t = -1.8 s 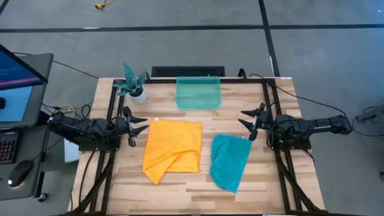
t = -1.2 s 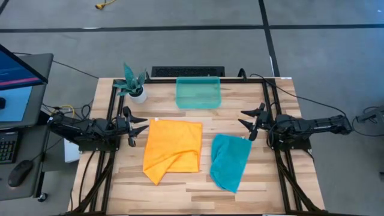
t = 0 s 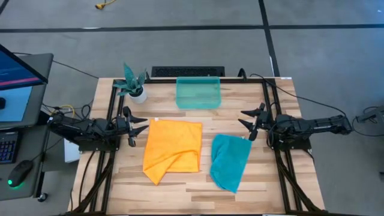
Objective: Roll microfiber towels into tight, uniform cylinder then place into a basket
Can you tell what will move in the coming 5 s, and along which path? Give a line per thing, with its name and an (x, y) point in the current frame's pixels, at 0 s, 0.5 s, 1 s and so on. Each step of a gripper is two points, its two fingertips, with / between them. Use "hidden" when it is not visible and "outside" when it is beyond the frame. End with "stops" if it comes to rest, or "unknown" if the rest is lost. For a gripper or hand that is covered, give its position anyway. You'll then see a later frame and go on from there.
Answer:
robot's right gripper: (238, 119)/(241, 111) (238, 119)/(241, 112) (245, 110)/(246, 104) (243, 106)/(244, 97) (215, 127)/(217, 118) (198, 128)/(200, 119) (191, 148)/(191, 138) (187, 159)/(187, 150) (193, 155)/(194, 147) (194, 156)/(195, 150) (194, 155)/(195, 151)

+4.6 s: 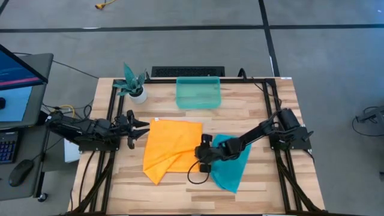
robot's left gripper: (150, 124)/(150, 129) (150, 124)/(150, 129) (150, 125)/(150, 130) (150, 127)/(150, 132) (162, 134)/(162, 140) (169, 155)/(168, 160) (164, 170)/(164, 176) (163, 174)/(163, 180) (161, 171)/(162, 177) (160, 169)/(160, 170) (159, 172)/(159, 172)
robot's right gripper: (195, 156)/(195, 150) (194, 154)/(195, 152) (194, 153)/(194, 152) (192, 146)/(192, 146) (190, 140)/(191, 139) (191, 139)/(191, 139) (191, 139)/(191, 139) (191, 139)/(191, 139) (191, 140)/(191, 140) (192, 146)/(192, 146) (191, 155)/(191, 155)

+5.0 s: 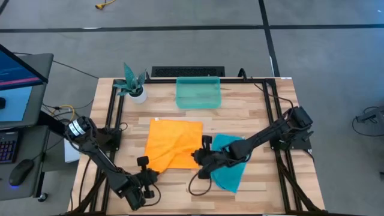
orange microfiber towel: (173, 145) (173, 146) (175, 154) (175, 152) stops
robot's left gripper: (159, 172)/(159, 172) (150, 171)/(150, 171) (141, 167)/(141, 167) (146, 159)/(146, 159) (147, 140)/(147, 140) (150, 135)/(150, 135) (150, 133)/(150, 133) (150, 133)/(152, 134) (149, 134)/(154, 138) (156, 140)/(160, 144) (160, 146)/(163, 150)
robot's right gripper: (191, 155)/(191, 155) (191, 168)/(191, 168) (192, 180)/(192, 180) (199, 162)/(199, 162) (202, 147)/(202, 147) (205, 140)/(205, 140) (204, 137)/(204, 137) (203, 137)/(203, 137) stops

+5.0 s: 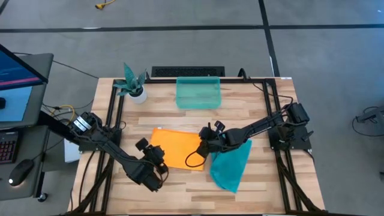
orange microfiber towel: (176, 149) (176, 149) (176, 149) (176, 149) (176, 147) (170, 137) (170, 134) (170, 134) (169, 135) (170, 145) (170, 157)
robot's left gripper: (160, 146)/(163, 150) (166, 150)/(169, 155) (174, 154)/(177, 158) (171, 159)/(174, 163) (165, 154)/(168, 158) (155, 137)/(157, 141) (176, 143)/(178, 148) (179, 150)/(181, 154) (173, 152)/(175, 156) (167, 165)/(169, 171) (165, 177)/(166, 183)
robot's right gripper: (201, 136)/(203, 134) (201, 134)/(205, 128) (206, 134)/(210, 129) (207, 134)/(210, 129) (207, 139)/(210, 134) (208, 145)/(211, 141) (208, 147)/(211, 142) (207, 142)/(210, 137) (207, 137)/(210, 133) (204, 133)/(207, 129) (196, 137)/(198, 132)

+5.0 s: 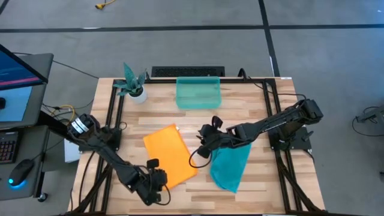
orange microfiber towel: (170, 157) (170, 157) (170, 157) (173, 153) (177, 152) (181, 153) stops
robot's left gripper: (165, 177)/(166, 183) (152, 168)/(154, 174) (152, 164)/(154, 169) (152, 164)/(154, 169) (153, 162)/(155, 167) (156, 159)/(158, 164) (160, 169)/(161, 175) (161, 175)/(161, 181) (162, 174)/(162, 180) (163, 177)/(163, 183) (163, 174)/(163, 180)
robot's right gripper: (196, 137)/(198, 132) (182, 146)/(183, 140) (179, 149)/(180, 145) (182, 146)/(184, 142) (191, 147)/(194, 144) (194, 149)/(196, 145) (197, 157)/(198, 152) (198, 174)/(198, 169) (193, 177)/(193, 171) (195, 183)/(194, 173) (195, 183)/(194, 173)

